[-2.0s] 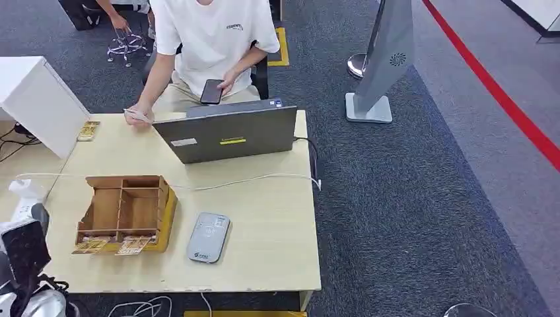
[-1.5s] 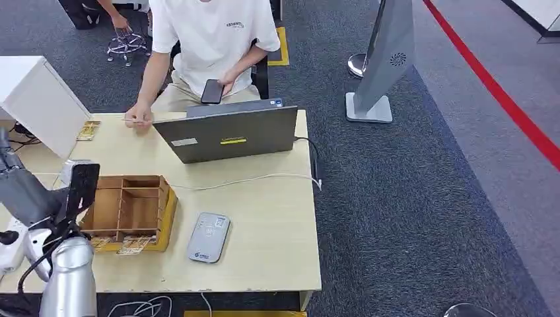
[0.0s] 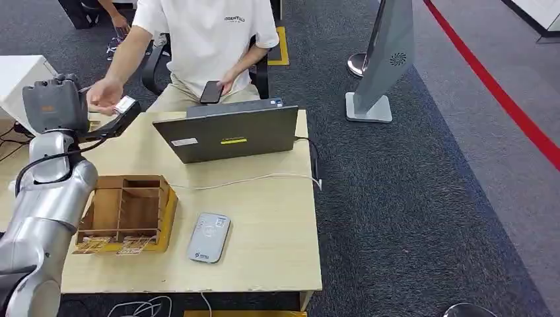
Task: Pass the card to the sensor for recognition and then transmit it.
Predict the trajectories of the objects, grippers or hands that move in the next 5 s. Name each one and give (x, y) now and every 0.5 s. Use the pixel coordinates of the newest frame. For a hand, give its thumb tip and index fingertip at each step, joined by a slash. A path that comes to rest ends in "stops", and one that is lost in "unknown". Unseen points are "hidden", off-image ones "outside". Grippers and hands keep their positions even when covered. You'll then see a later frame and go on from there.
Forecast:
white ID card: (88, 98) (110, 98) (189, 149) (205, 183) (208, 200) (211, 217) (202, 204) (155, 119) (110, 72) (84, 83) (123, 122)
robot hand: (84, 97)/(74, 80) (107, 105)/(102, 88) (182, 156)/(185, 145) (198, 189)/(203, 179) (202, 205)/(207, 195) (206, 221)/(210, 212) (196, 208)/(200, 198) (151, 126)/(151, 113) (106, 80)/(102, 60) (82, 87)/(74, 63) (83, 97)/(70, 44)
human hand on the left: (90, 98)/(91, 108) (140, 136)/(134, 141) (139, 135)/(132, 140) (140, 138)/(133, 141) (140, 138)/(133, 141) (140, 138)/(134, 142) (140, 138)/(134, 142) (140, 138)/(134, 141) (133, 130)/(126, 132) (91, 90)/(85, 84) (122, 114)/(118, 116)

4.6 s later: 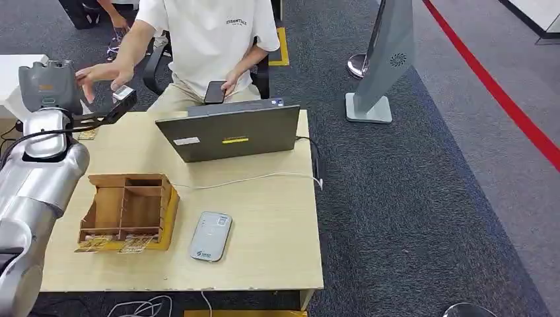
white ID card: (79, 85) (134, 131) (145, 128) (147, 126) stops
yellow patterned card: (134, 244) (134, 244) (134, 244) hidden (134, 244) (134, 244) (134, 244) (134, 244) (135, 244) (136, 243) (134, 233)
robot hand: (77, 88)/(68, 64) (85, 99)/(71, 39) (136, 125)/(119, 69) (170, 203)/(164, 165) (169, 270)/(165, 233) (155, 270)/(155, 230) (141, 270)/(146, 228) (130, 269)/(138, 225) (131, 264)/(139, 222) (132, 257)/(139, 227) (129, 242)/(132, 230)
human hand on the left: (82, 82)/(77, 74) (132, 122)/(128, 126) (141, 123)/(137, 130) (143, 125)/(147, 133) (147, 122)/(154, 130) (147, 122)/(154, 130) (147, 122)/(153, 130) (147, 121)/(153, 129) stops

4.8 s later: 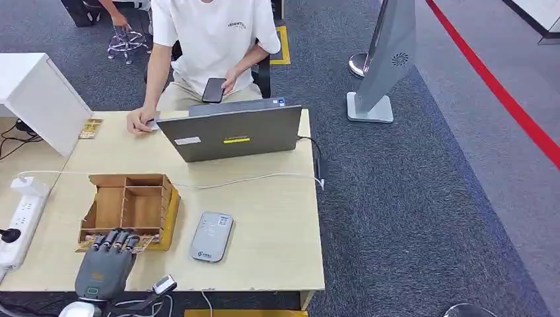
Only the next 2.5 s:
yellow patterned card: (136, 243) (129, 219) (122, 195) (115, 171) (87, 53) (105, 65)
robot hand: (132, 251)/(136, 239) (123, 229)/(126, 216) (115, 206)/(116, 193) (106, 183)/(107, 170) (82, 63)/(77, 47) (101, 72)/(101, 55)
human hand on the left: (144, 121)/(150, 130) (141, 117)/(148, 127) (137, 114)/(146, 123) (134, 110)/(143, 120) (87, 52)/(80, 46) (105, 67)/(101, 62)

